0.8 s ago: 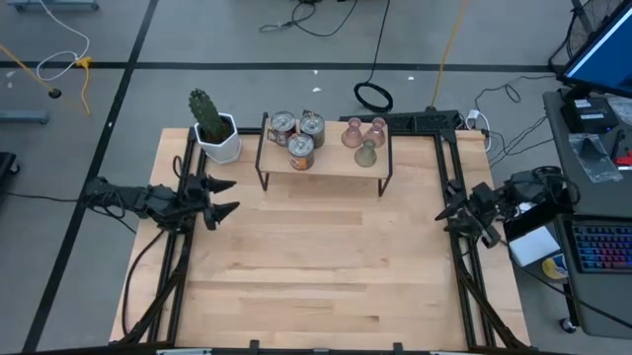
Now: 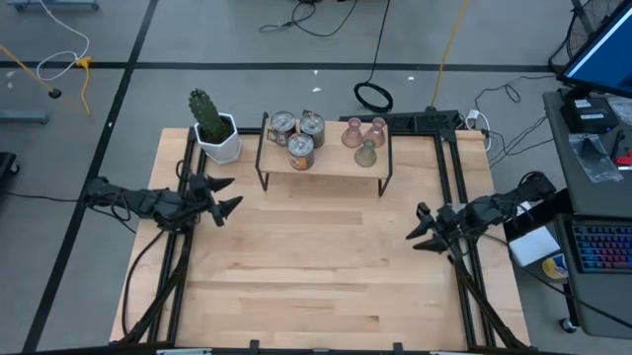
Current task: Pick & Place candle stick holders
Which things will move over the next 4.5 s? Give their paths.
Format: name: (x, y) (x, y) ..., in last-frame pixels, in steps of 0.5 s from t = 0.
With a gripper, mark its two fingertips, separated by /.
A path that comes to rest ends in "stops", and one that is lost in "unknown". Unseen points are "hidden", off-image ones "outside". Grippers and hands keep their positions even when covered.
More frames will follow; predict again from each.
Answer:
robot's left gripper: (236, 181)/(244, 197) (235, 180)/(244, 198) (245, 199)/(245, 218) stops
robot's right gripper: (413, 245)/(408, 237) (416, 255)/(410, 247) stops

